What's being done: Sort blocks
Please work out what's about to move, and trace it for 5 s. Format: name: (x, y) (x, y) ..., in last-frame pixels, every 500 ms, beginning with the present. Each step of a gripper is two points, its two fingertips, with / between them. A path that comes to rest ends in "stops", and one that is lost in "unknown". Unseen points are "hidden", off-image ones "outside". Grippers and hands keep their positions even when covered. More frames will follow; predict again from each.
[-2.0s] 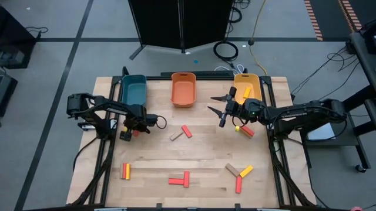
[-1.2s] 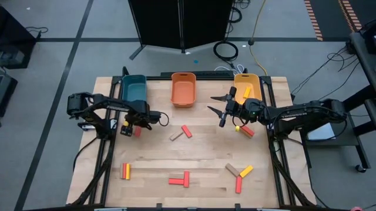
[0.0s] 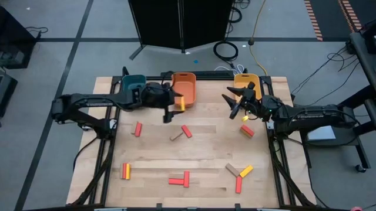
yellow block: (183, 104) (194, 101) (205, 104) (209, 104) (209, 104) (208, 103) (207, 103) (207, 103) (207, 104) (209, 103) (215, 97)
robot's left gripper: (183, 96)/(184, 110) (194, 95)/(195, 110) (208, 97)/(208, 112) (209, 96)/(209, 111) (209, 96)/(209, 111) (208, 95)/(208, 109) (208, 96)/(207, 109) (208, 96)/(208, 109) (208, 96)/(208, 109) (209, 97)/(208, 110) (208, 93)/(208, 108)
robot's right gripper: (223, 94)/(227, 88) (219, 102)/(221, 98) (216, 100)/(219, 96) (212, 103)/(214, 98) (208, 104)/(210, 99) (201, 103)/(204, 98) stops

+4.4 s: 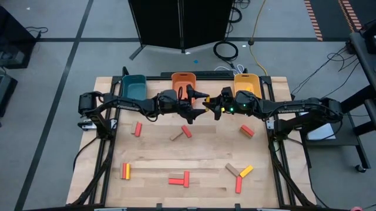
yellow block: (207, 104) (214, 98) (220, 92) (228, 89) (240, 90) (240, 95) stops
robot's left gripper: (209, 97)/(208, 110) (209, 95)/(208, 110) (205, 93)/(205, 107) (185, 81)/(189, 96) (181, 90)/(182, 106) (181, 91)/(182, 107) (175, 102)/(175, 117) (169, 119)/(170, 133) (163, 130)/(163, 144) (165, 130)/(164, 145) (168, 131)/(166, 146)
robot's right gripper: (203, 103)/(204, 101) (203, 103)/(204, 101) (210, 93)/(212, 91) (232, 85)/(235, 84) (242, 83)/(246, 83) (244, 81)/(251, 80) (217, 93)/(221, 89) (205, 123)/(208, 117) (202, 127)/(205, 120) (196, 125)/(198, 117) (226, 127)/(231, 121)

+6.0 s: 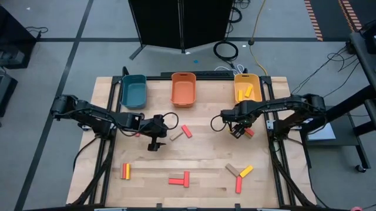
red block: (247, 130) (248, 130) (250, 131) (254, 126) (258, 121) stops
grey-brown block: (246, 133) (246, 133) (246, 134) (243, 139) (240, 144) stops
robot's left gripper: (168, 129)/(166, 144) (168, 129)/(166, 144) (168, 129)/(166, 144) (168, 129)/(166, 144) (168, 129)/(166, 144) (169, 129)/(166, 144) (169, 129)/(166, 144) (170, 129)/(166, 144) (170, 129)/(167, 144) (162, 133)/(159, 148) (148, 146)/(147, 161)
robot's right gripper: (243, 130)/(248, 124) (245, 133)/(250, 127) (249, 131)/(251, 129) (248, 129)/(249, 127) (245, 136)/(247, 132) (247, 139)/(250, 134) (245, 140)/(247, 136) (243, 138)/(244, 135) (226, 116)/(227, 112) (236, 87)/(238, 84) (241, 83)/(244, 80)

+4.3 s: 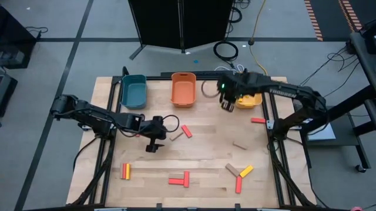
robot's left gripper: (167, 131)/(164, 145) (154, 139)/(152, 154) (145, 151)/(143, 166) (141, 159)/(140, 175) (132, 170)/(133, 186) (137, 165)/(138, 182) (134, 165)/(134, 182) (131, 164)/(130, 180) stops
robot's right gripper: (227, 96)/(229, 93) (240, 82)/(243, 80) (242, 85)/(246, 82) (235, 86)/(240, 82) (207, 103)/(209, 95) (203, 114)/(205, 105) stops

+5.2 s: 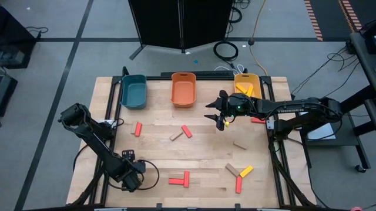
robot's left gripper: (133, 163)/(133, 179) (132, 162)/(132, 179) (129, 163)/(130, 179) (129, 163)/(130, 179) (129, 163)/(130, 179) (129, 163)/(130, 179) (129, 164)/(130, 178) (128, 167)/(129, 178) (129, 169)/(132, 180) (126, 176)/(134, 183) (121, 176)/(130, 183)
robot's right gripper: (204, 115)/(205, 107) (204, 115)/(205, 107) (204, 115)/(206, 107) (204, 115)/(206, 107) (204, 115)/(206, 107) (204, 115)/(206, 107) (204, 115)/(206, 107) (204, 115)/(206, 107) (204, 118)/(205, 110) (205, 119)/(205, 111) (205, 126)/(205, 117)

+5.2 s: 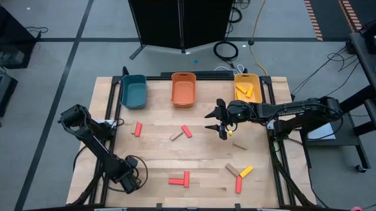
yellow block: hidden hidden hidden hidden (192, 111) (215, 88) (240, 91) (242, 96) (243, 98) stops
robot's left gripper: (121, 175)/(129, 181) (123, 177)/(130, 183) (123, 180)/(126, 183) (147, 163)/(149, 166) (194, 109)/(195, 112) (217, 88)/(218, 90) (241, 88)/(242, 89) (240, 92)/(242, 93) (241, 93)/(246, 98) (241, 99)/(244, 105) (218, 102)/(221, 109)
robot's right gripper: (205, 126)/(205, 118) (206, 127)/(205, 118) (205, 127)/(205, 118) (207, 114)/(210, 106) (225, 94)/(232, 89) (236, 83)/(244, 79) (249, 78)/(257, 74) (243, 80)/(250, 75) (243, 80)/(250, 75) (239, 85)/(245, 79) (232, 98)/(234, 90)

